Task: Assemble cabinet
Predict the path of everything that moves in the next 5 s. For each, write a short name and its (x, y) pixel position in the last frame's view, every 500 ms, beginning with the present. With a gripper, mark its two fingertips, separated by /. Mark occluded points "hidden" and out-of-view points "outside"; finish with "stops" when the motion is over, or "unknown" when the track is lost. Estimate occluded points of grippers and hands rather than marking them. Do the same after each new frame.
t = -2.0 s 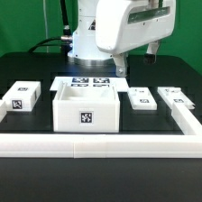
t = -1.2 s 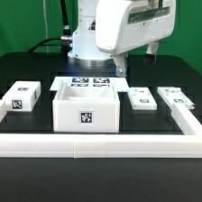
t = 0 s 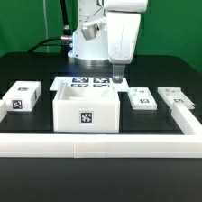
white cabinet body: (86, 108) (86, 108) (86, 108) (86, 108) (86, 108) (85, 108) (85, 108) (85, 108) (85, 107) (87, 110) (91, 114)
gripper: (117, 81)/(115, 68) (112, 83)/(110, 72) (108, 86)/(106, 74) (100, 89)/(99, 76) (101, 95)/(100, 81) (102, 93)/(102, 81) (102, 91)/(103, 79) (102, 99)/(103, 86) (102, 94)/(103, 91) (102, 92)/(102, 92) (106, 99)/(106, 98)

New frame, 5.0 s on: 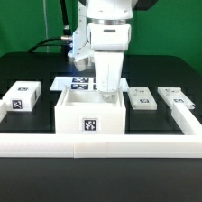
white cabinet body: (91, 114) (101, 117) (120, 119) (154, 121) (156, 121) stops
gripper: (106, 99)/(106, 98) (115, 103)/(114, 102) (139, 105)/(139, 105) (159, 105)/(158, 104) (162, 107)/(159, 101) (164, 113)/(156, 96) (165, 94)/(157, 80) (168, 84)/(162, 73) (180, 92)/(173, 81) (179, 98)/(173, 86) (178, 100)/(172, 88)

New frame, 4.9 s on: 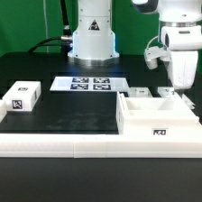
white cabinet door: (176, 98) (176, 99) (176, 100) (169, 89) (155, 84) (153, 84) (154, 85) (156, 85) (154, 85) (154, 85) (155, 83)
gripper: (178, 100)/(172, 88) (175, 96)/(174, 93) (174, 95)/(174, 94) (166, 82)/(166, 81) (149, 78)/(149, 76) (156, 82)/(155, 81) (156, 79)/(156, 78) (156, 79)/(155, 78) (152, 79)/(152, 78) (153, 79)/(152, 78) (153, 76)/(152, 75)

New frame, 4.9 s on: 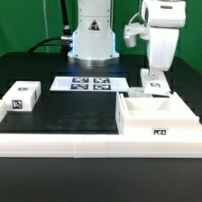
white cabinet door: (155, 82) (155, 83) (156, 84) (157, 84) (158, 88) (157, 93) (160, 97) (167, 106) (168, 108) stops
gripper: (153, 76)/(153, 75) (153, 77)/(153, 76) (153, 78)/(153, 77) (156, 78)/(155, 77) (156, 81)/(156, 79) (154, 87)/(153, 86) (158, 92)/(157, 91) (164, 100)/(163, 99) (164, 102)/(164, 100) (168, 109)/(160, 94) (168, 94)/(159, 81)

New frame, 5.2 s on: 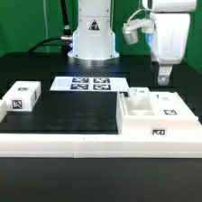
white cabinet door: (142, 98) (142, 98) (142, 98) (142, 98) (142, 98) (142, 98) (142, 98) (143, 90) (140, 83) (127, 81) (130, 84)
gripper: (162, 81)/(155, 70) (159, 81)/(152, 70) (149, 86)/(145, 76) (146, 88)/(144, 76) (145, 97)/(143, 85) (141, 100)/(141, 88) (141, 94)/(141, 93) (141, 94)/(141, 93) (142, 75)/(142, 74) (126, 76)/(126, 75) (132, 81)/(132, 80)

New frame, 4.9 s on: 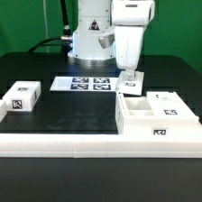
white cabinet door: (130, 83) (134, 87) (135, 88) (135, 90) (135, 91) (134, 93) (137, 101) (140, 107) (141, 108) stops
gripper: (131, 79)/(131, 78) (134, 82)/(134, 81) (135, 82)/(135, 81) (134, 84)/(134, 83) (133, 87)/(132, 86) (132, 89)/(132, 88) (135, 96)/(134, 95) (138, 101)/(137, 100) (138, 103)/(136, 100) (140, 110)/(134, 95) (137, 88)/(136, 78)

